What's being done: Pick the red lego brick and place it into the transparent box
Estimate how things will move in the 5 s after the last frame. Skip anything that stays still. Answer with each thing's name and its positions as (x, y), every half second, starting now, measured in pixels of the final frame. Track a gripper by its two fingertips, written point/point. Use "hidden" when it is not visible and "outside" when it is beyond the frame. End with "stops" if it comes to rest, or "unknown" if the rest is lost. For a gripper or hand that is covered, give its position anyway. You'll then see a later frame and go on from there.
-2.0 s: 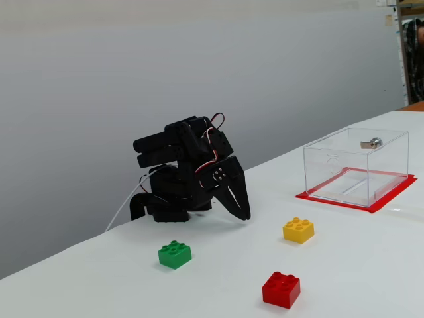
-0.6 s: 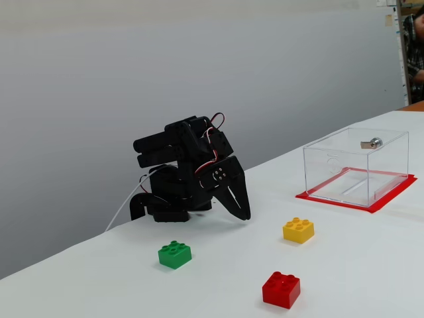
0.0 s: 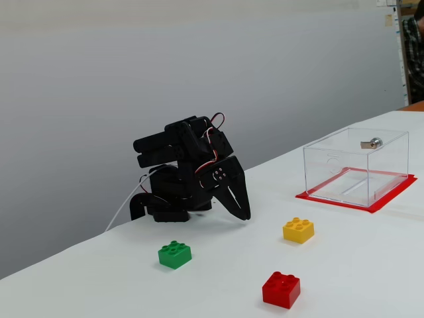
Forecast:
gripper: (241, 224)/(241, 224) (241, 224)/(241, 224) (254, 190)/(254, 190) (253, 168)/(253, 168) (257, 167)/(257, 167) (259, 194)/(259, 194) (254, 239)/(254, 239) (255, 268)/(254, 268) (263, 282)/(256, 286) (271, 279)/(261, 285) (270, 281)/(246, 299)

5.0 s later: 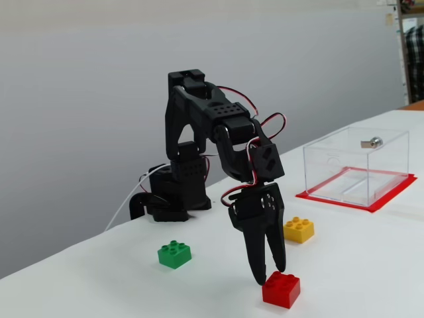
red lego brick: (282, 290) (282, 290) (282, 290) (282, 290) (282, 290) (282, 290) (285, 282) (274, 272) (284, 207) (280, 146) (298, 123)
gripper: (270, 281)/(246, 299) (269, 292)/(245, 315) (277, 290)/(254, 313) (281, 297)/outside (279, 298)/(260, 316) (269, 296)/(248, 316) (269, 297)/(256, 309) (269, 285)/(255, 296) (279, 227)/(265, 233) (278, 168)/(263, 173) (298, 135)/(290, 137)

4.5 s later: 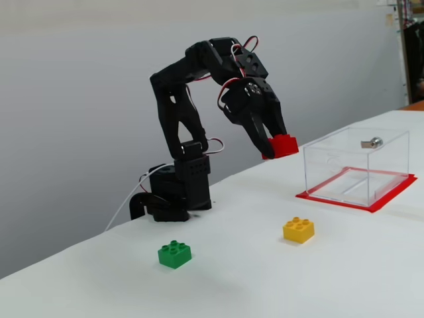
red lego brick: (280, 146) (298, 123) (316, 99) (331, 95) (349, 105) (354, 119) (357, 132) (361, 175) stops
gripper: (278, 168)/(263, 173) (298, 135)/(290, 137) (313, 116)/(315, 116) (320, 114)/(327, 114) (337, 124)/(346, 124) (338, 139)/(348, 140) (340, 139)/(353, 140) (342, 137)/(360, 139) (338, 140)/(340, 140) (335, 119)/(335, 119) (314, 91)/(314, 91)

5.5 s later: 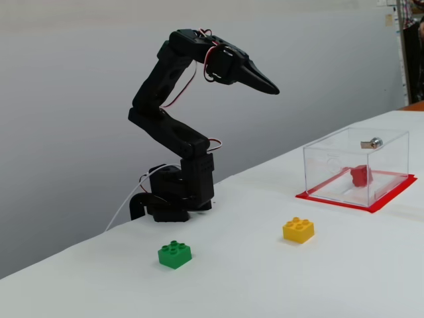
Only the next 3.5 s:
gripper: (273, 103)/(273, 103) (254, 144)/(254, 144) (255, 182)/(255, 182) (257, 215)/(257, 215) (250, 224)/(250, 224) (240, 225)/(240, 225) stops

